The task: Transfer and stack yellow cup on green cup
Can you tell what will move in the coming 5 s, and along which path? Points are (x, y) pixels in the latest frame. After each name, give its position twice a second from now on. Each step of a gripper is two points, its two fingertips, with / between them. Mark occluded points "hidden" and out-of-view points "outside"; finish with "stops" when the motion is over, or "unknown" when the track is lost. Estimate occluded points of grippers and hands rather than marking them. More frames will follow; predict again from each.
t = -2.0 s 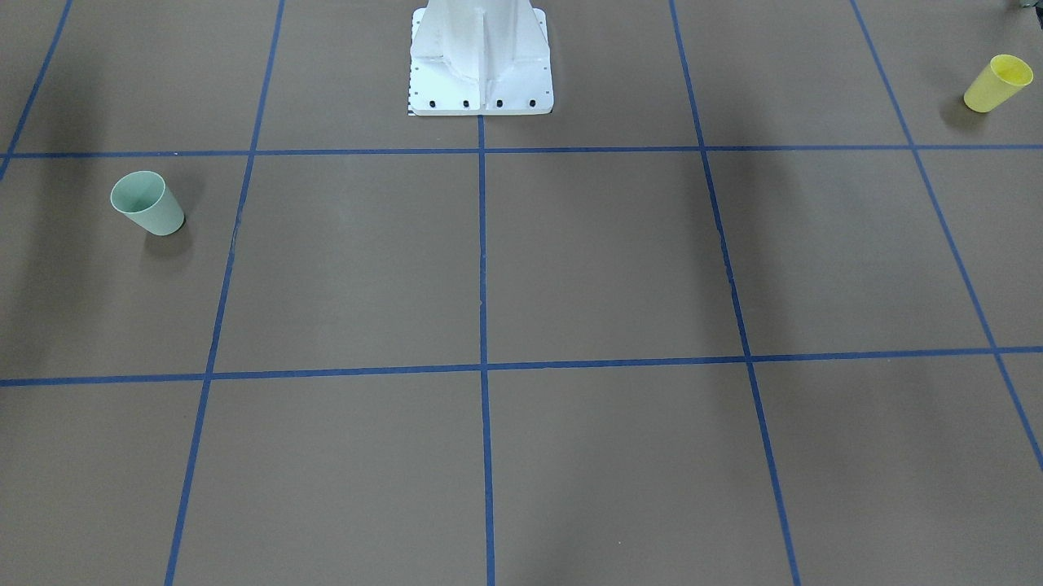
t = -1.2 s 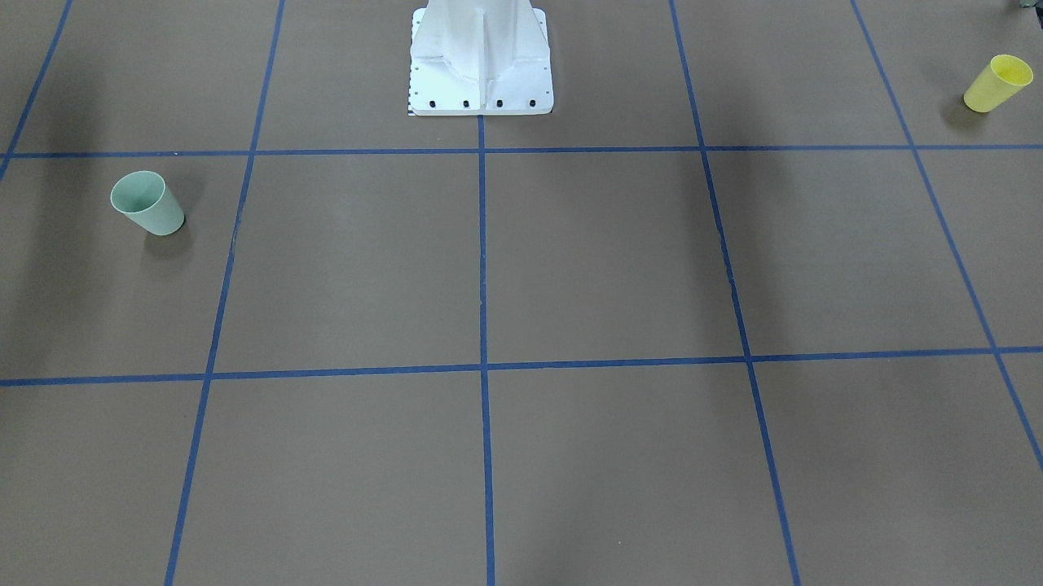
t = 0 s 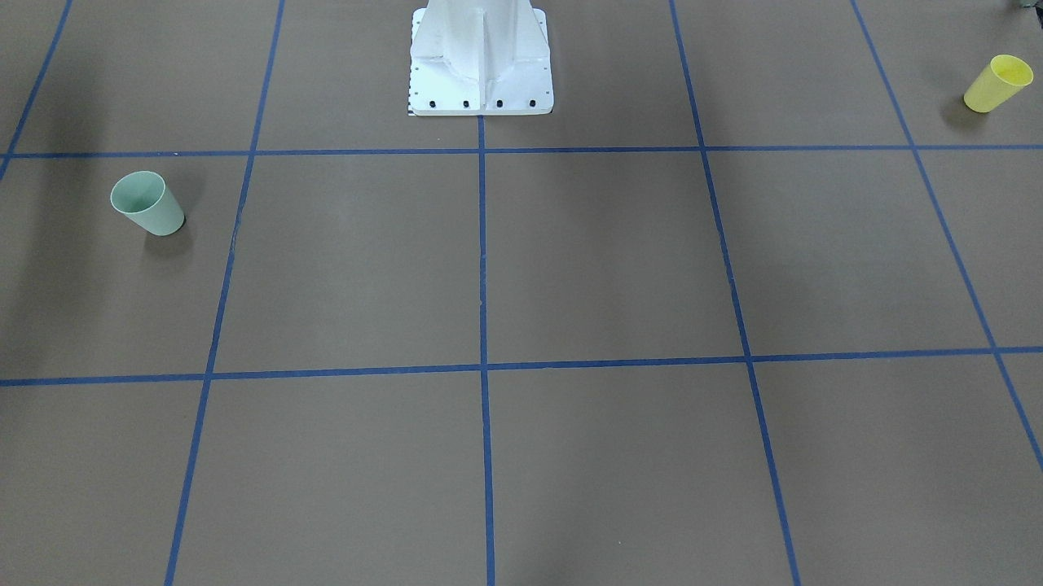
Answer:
yellow cup: (997, 83) (997, 83) (997, 83) (997, 83) (997, 83) (997, 83) (997, 83) (999, 83) (1001, 83) (1007, 82) (1019, 80)
robot's left gripper: outside outside (1019, 26)/(1008, 81) (979, 51)/(983, 99) (954, 65)/(967, 107) (951, 57)/(969, 97) (967, 53)/(985, 92) (983, 52)/(1000, 91) (988, 59)/(1003, 98) (1002, 61)/(1017, 101) (1041, 61)/outside

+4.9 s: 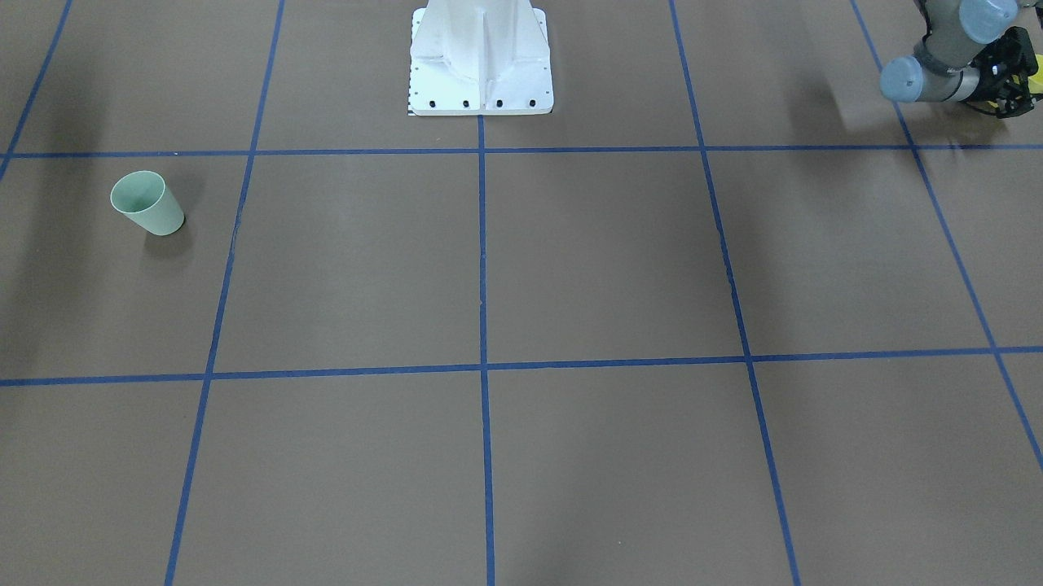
yellow cup: (1019, 80) hidden hidden hidden hidden hidden (994, 379) (855, 322) (747, 252) (715, 216) (700, 207)
robot's left gripper: (1029, 65)/(1039, 96) outside outside outside outside outside (1009, 400)/(951, 393) (818, 342)/(774, 309) (725, 286)/(690, 242) (676, 233)/(650, 182) (620, 197)/(604, 146)
robot's right gripper: outside outside outside outside outside outside outside outside (97, 293)/(32, 310) (319, 251)/(255, 278) (504, 174)/(444, 204)

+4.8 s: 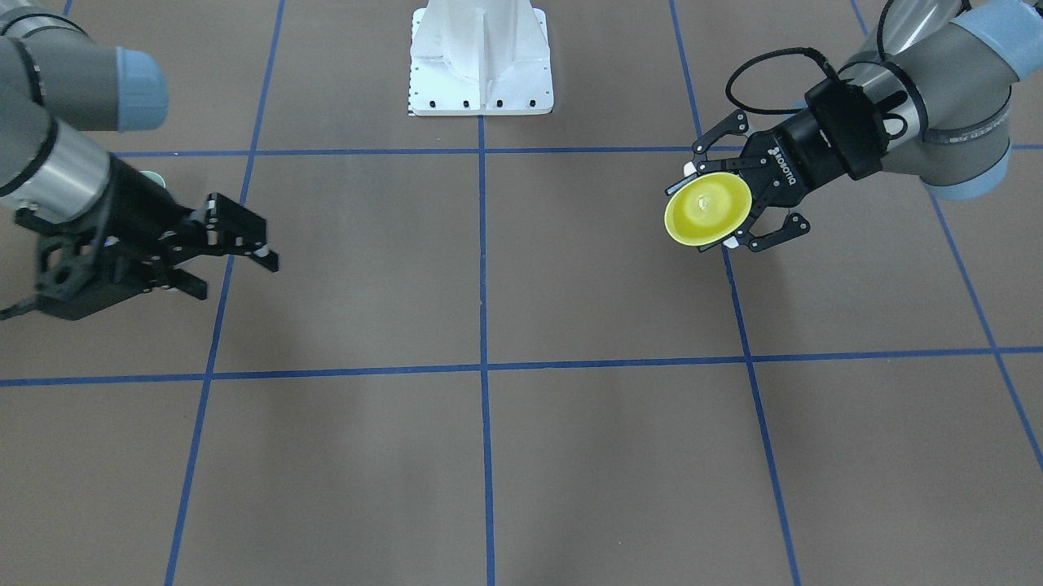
yellow cup: (711, 208) (688, 206) (667, 204) (660, 209) (646, 209) (607, 183) (588, 168) (574, 155) (560, 142) (554, 139) (550, 137)
robot's left gripper: (632, 204)/(614, 154) (625, 206)/(608, 156) (659, 238)/(637, 192) (676, 252)/(653, 210) (634, 239)/(612, 198) (592, 214)/(573, 173) (573, 194)/(557, 152) (557, 182)/(542, 140) (546, 176)/(532, 134) (539, 172)/(525, 130) (536, 171)/(522, 129)
robot's right gripper: (427, 202)/(366, 232) (549, 155)/(490, 186) (565, 142)/(507, 172) (560, 148)/(502, 175) (558, 153)/(500, 180) (555, 159)/(499, 184) (553, 162)/(498, 184) (554, 153)/(502, 174) (555, 150)/(508, 169) (554, 157)/(513, 173) (550, 155)/(519, 167)

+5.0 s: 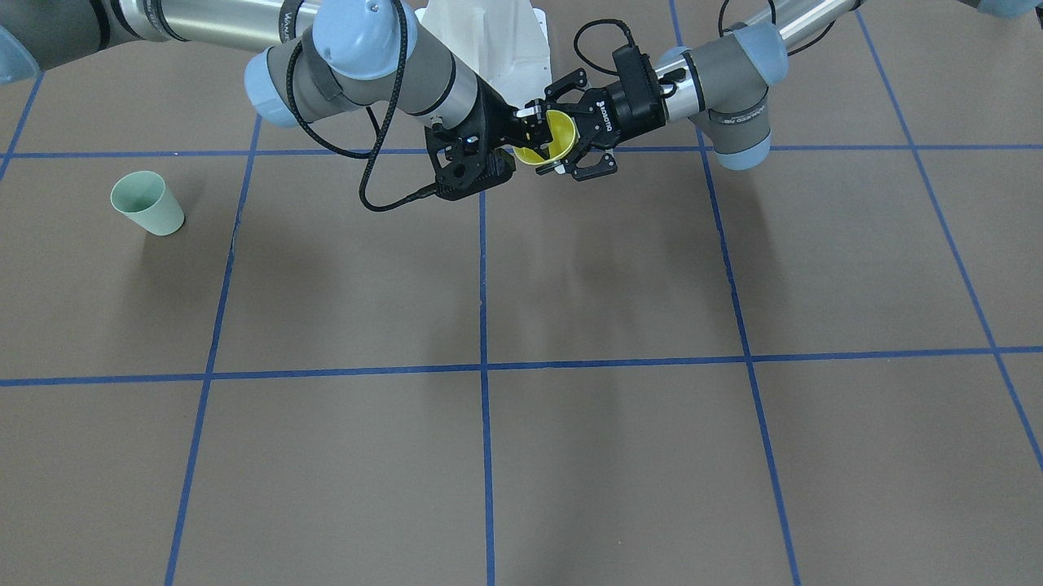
yellow cup: (549, 137) (549, 137) (548, 137) (547, 136) (546, 135) (545, 135) (544, 135) (522, 149) (480, 179) (388, 223) (286, 270)
robot's left gripper: (536, 171)/(522, 129) (536, 172)/(522, 130) (535, 171)/(521, 128) (534, 171)/(521, 129) (533, 168)/(519, 126) (533, 168)/(520, 125) (534, 168)/(520, 126) (544, 176)/(525, 118) (546, 177)/(526, 119) (564, 198)/(538, 141) (658, 271)/(608, 224)
robot's right gripper: (550, 154)/(519, 166) (549, 150)/(516, 163) (546, 150)/(514, 163) (546, 144)/(516, 156) (541, 145)/(521, 153) (529, 146)/(521, 149) (526, 146)/(521, 147) (524, 145)/(520, 147) (474, 180)/(472, 181) (376, 251)/(373, 252) (252, 313)/(250, 313)

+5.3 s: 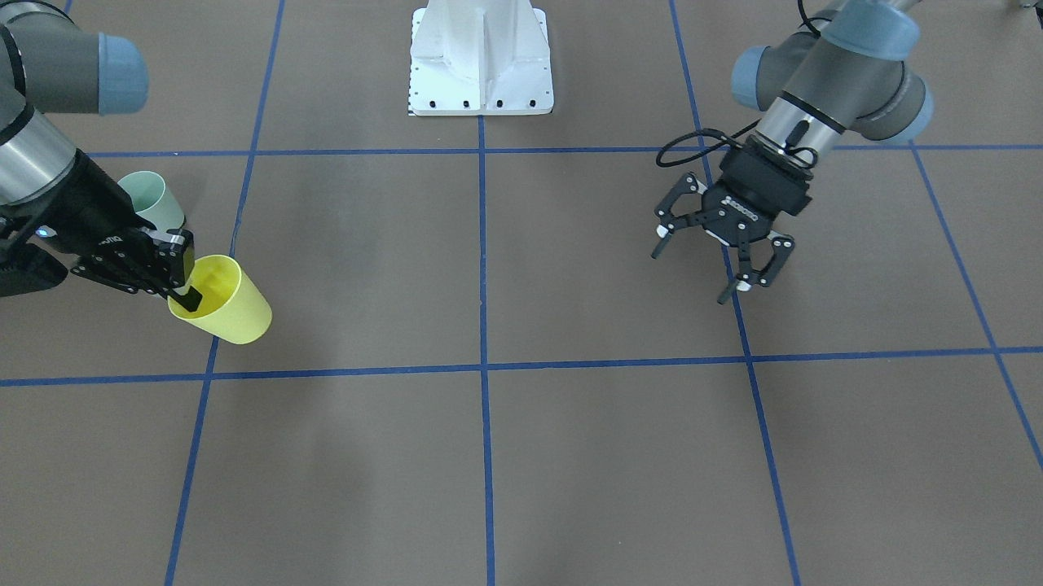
yellow cup: (223, 300) (180, 261) (136, 222) (106, 192) (113, 188) (119, 183) (126, 183) (132, 187) (140, 194) stops
robot's left gripper: (744, 310)/(681, 272) (1003, 357)/(911, 333) outside outside outside outside outside outside outside outside outside
robot's right gripper: (183, 299)/(179, 300) (97, 257)/(93, 257) (74, 222)/(71, 223) (96, 196)/(92, 196) (110, 192)/(107, 193) (104, 188)/(101, 189) (105, 186)/(102, 187) (116, 192)/(113, 192) (138, 191)/(96, 199) (85, 207)/(16, 217) outside

